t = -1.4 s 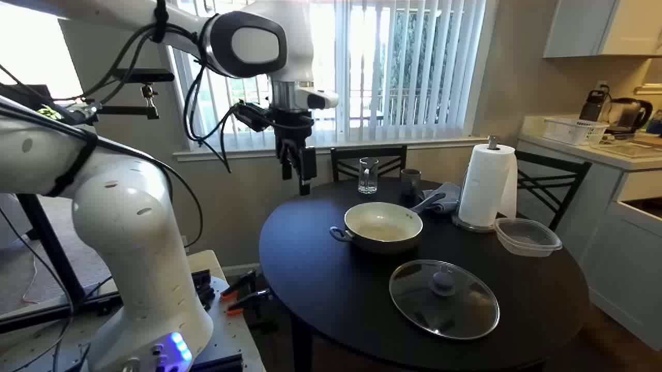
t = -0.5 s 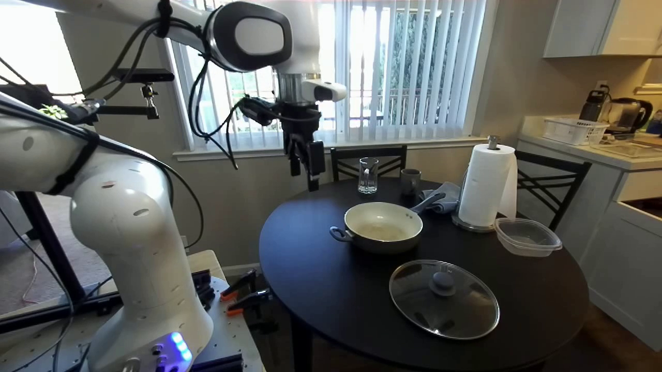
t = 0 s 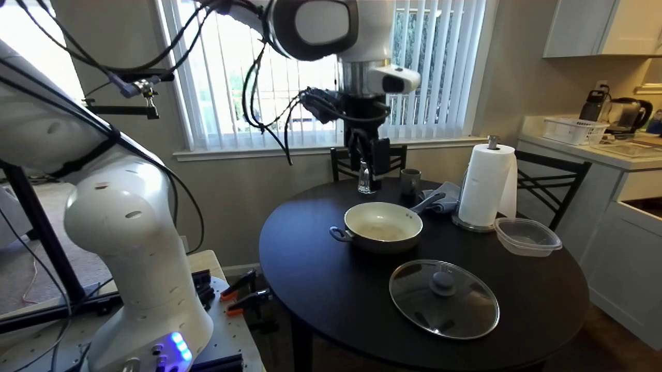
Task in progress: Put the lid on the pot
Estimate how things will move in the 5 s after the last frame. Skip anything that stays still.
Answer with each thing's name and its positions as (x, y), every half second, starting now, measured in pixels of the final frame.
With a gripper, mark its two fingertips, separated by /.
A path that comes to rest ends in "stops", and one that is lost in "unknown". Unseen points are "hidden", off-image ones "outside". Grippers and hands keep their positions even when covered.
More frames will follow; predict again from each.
gripper: (375, 190)/(357, 172) (402, 245)/(383, 224) (408, 279)/(389, 257) (409, 278)/(390, 257) (428, 281)/(409, 259) (438, 285)/(420, 263) (444, 300)/(427, 276) (443, 297)/(425, 273) (459, 290)/(439, 267) (458, 288)/(438, 265) (456, 297)/(436, 273)

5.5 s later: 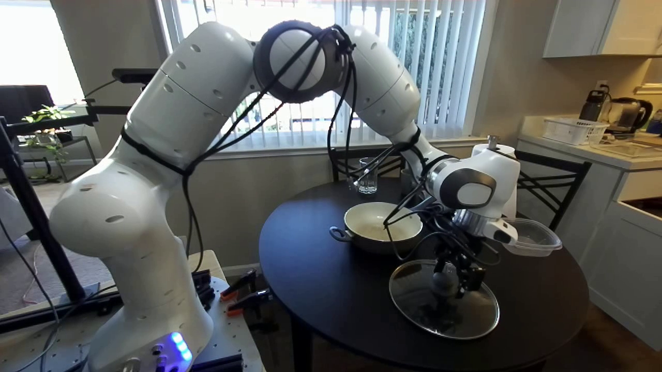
glass lid with grey knob: (444, 299) (445, 299) (445, 300) (445, 299) (445, 299) (445, 299) (445, 299) (445, 299) (446, 299) (459, 287) (462, 271)
gripper: (458, 298)/(439, 275) (451, 292)/(439, 278) (451, 292)/(439, 278) (450, 295)/(432, 272) (445, 294)/(431, 275) (443, 292)/(433, 278) (448, 294)/(432, 272) (446, 291)/(435, 276) (447, 291)/(436, 276) (460, 277)/(446, 265) (463, 259)/(449, 250)

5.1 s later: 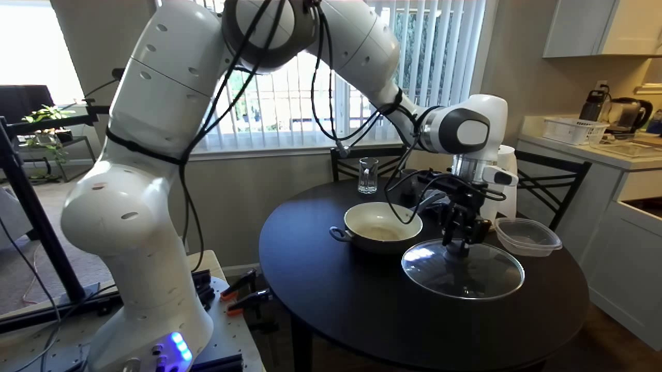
glass lid with grey knob: (462, 269) (438, 243) (417, 227) (402, 223) (388, 220) (388, 217) (384, 217) (380, 216) (384, 218) stops
gripper: (463, 257)/(448, 247) (440, 226)/(425, 221) (420, 215)/(405, 212) (404, 216)/(388, 212) (395, 212)/(380, 209) (398, 207)/(382, 204) (393, 209)/(378, 206) (387, 208)/(373, 204) (393, 209)/(378, 205) (398, 210)/(383, 207) (399, 211)/(383, 208)

